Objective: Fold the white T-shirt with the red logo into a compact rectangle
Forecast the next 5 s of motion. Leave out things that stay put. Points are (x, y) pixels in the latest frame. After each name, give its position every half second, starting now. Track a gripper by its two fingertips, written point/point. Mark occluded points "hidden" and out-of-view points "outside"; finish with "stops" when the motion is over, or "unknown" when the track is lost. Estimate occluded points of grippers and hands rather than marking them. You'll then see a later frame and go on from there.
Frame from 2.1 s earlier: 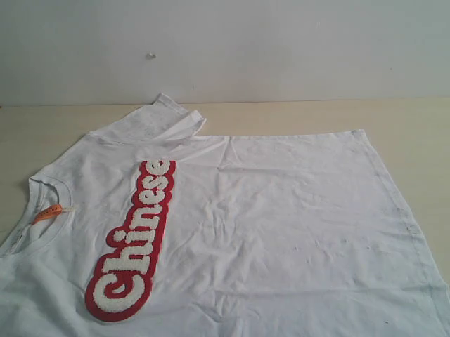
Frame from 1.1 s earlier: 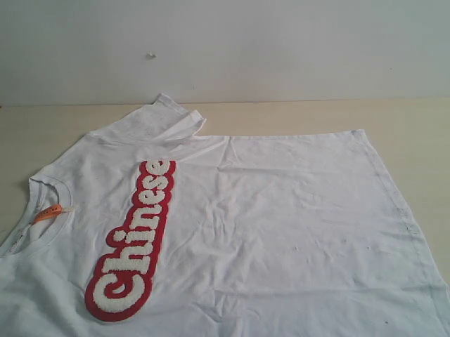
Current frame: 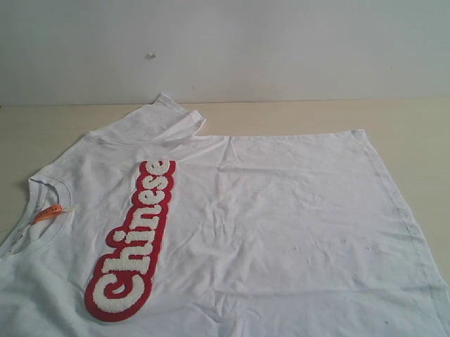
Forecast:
robot's left gripper: outside outside outside (24, 227)/(24, 228) (29, 182)/(11, 247) (34, 174)/(17, 239) (29, 183)/(2, 244) (37, 198)/(5, 253) (26, 209)/outside (35, 214)/(2, 265) (32, 212)/outside
robot's right gripper: outside outside outside (417, 53)/(417, 53) (414, 55)/(414, 55) (413, 55)/(414, 55) (413, 55)/(414, 55) (413, 57)/(413, 57) (412, 58)/(412, 58) stops

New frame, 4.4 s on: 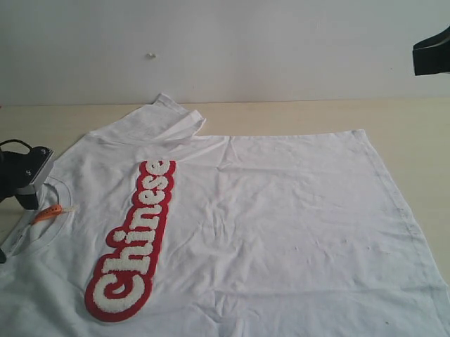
robot's right gripper: (412, 58)/(412, 58) (412, 58)/(412, 58) (374, 81)/(434, 62) (366, 93)/(430, 72) (364, 99)/(426, 79) (394, 183)/(425, 122) (411, 245)/(401, 183) (410, 231)/(400, 177) (407, 240)/(394, 191) stops

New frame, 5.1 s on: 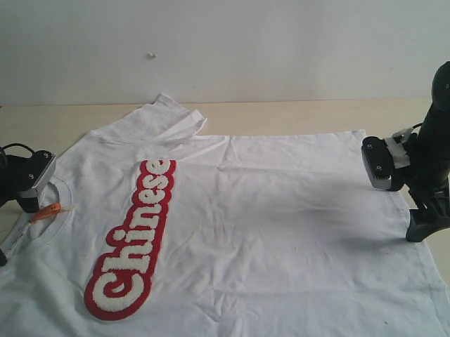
white T-shirt with red logo: (217, 236) (217, 236) (217, 236) (218, 237) (218, 237) (218, 237) (217, 237) (217, 237) (217, 237) (211, 235) (198, 229)
robot's left gripper: (33, 212)/(0, 262) (33, 212)/(0, 262) (33, 211)/(0, 262) (33, 211)/(0, 262) (33, 211)/(1, 262) (33, 211)/(1, 262) (33, 211)/(1, 262) (33, 211)/(1, 262) (33, 211)/(1, 261) (23, 227)/(22, 230) outside
robot's right gripper: (410, 242)/(395, 193) (408, 242)/(397, 193) (409, 239)/(403, 203) (411, 229)/(410, 227) (410, 230)/(409, 228) (405, 230)/(405, 228) (402, 230)/(402, 229) (402, 230)/(402, 229) (402, 230)/(402, 229) (398, 231)/(398, 229) (400, 193)/(400, 192)

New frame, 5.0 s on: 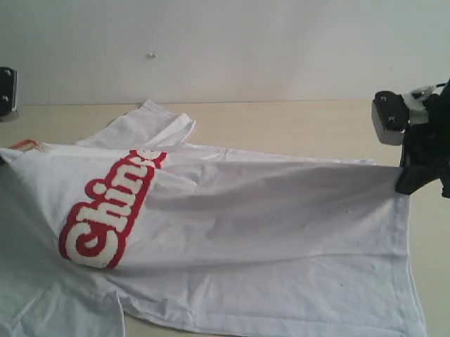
white T-shirt with red logo: (198, 229) (169, 174) (175, 130) (171, 151) (172, 205) (172, 174) (173, 184) (173, 184) (172, 185) (169, 190) (160, 199)
robot's left gripper: outside outside outside outside outside outside/(2, 117) outside (19, 150)/(19, 151) (71, 226)/(71, 226) (77, 275)/(77, 275) (54, 288)/(55, 289)
robot's right gripper: (400, 193)/(400, 192) (418, 118)/(418, 116) (436, 69)/(436, 66) (420, 83)/(421, 81) (379, 180)/(380, 179) (382, 100)/(389, 94) (378, 86)/(388, 80) (360, 108)/(360, 108) (369, 147)/(370, 146) (365, 144)/(365, 144) (358, 143)/(360, 143)

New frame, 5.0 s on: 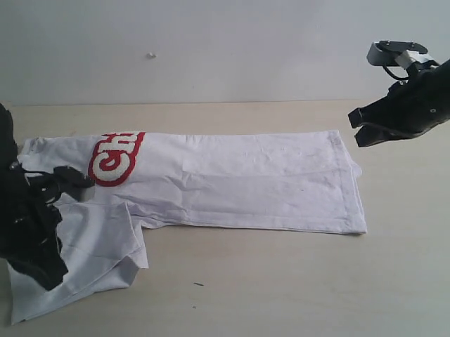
robot's left gripper: (54, 288)/(55, 289) (82, 206)/(82, 206) (89, 197)/(89, 197) (90, 193)/(90, 193) (92, 192)/(93, 192) (93, 192)/(93, 192) (93, 191)/(94, 192) (94, 191)/(94, 191) (99, 193)/(99, 194) (94, 235)/(101, 244) (114, 269)/(131, 290)
robot's right gripper: (358, 143)/(360, 143) (360, 192)/(381, 194) (334, 192)/(337, 193) (353, 165)/(379, 163) (332, 172)/(356, 174) (336, 158)/(338, 159) (334, 120)/(337, 121) (325, 114)/(343, 116) (339, 171)/(359, 174) (341, 138)/(342, 139) (336, 109)/(337, 109)

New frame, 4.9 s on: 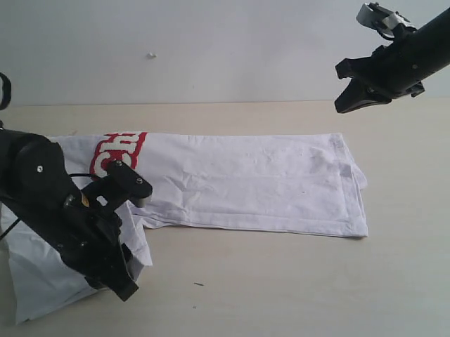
white T-shirt with red logo: (161, 200) (161, 201) (167, 195) (180, 185) (181, 184) (181, 184) (181, 183) (181, 183) (180, 187) stops
robot's left gripper: (115, 263)/(132, 283) (117, 279)/(123, 287) (106, 246)/(108, 248) (118, 173)/(119, 176) (125, 148)/(129, 170) (108, 180)/(108, 180) (120, 146)/(121, 146) (87, 175)/(87, 175) (84, 221)/(85, 221) outside/(0, 173) outside/(7, 191)
robot's right gripper: (337, 108)/(337, 108) (336, 108)/(336, 108) (336, 108)/(336, 108) (335, 110)/(335, 110) (334, 119)/(334, 119) (334, 119)/(334, 119) (334, 120)/(334, 120) (334, 118)/(335, 118) (332, 125)/(333, 125) stops

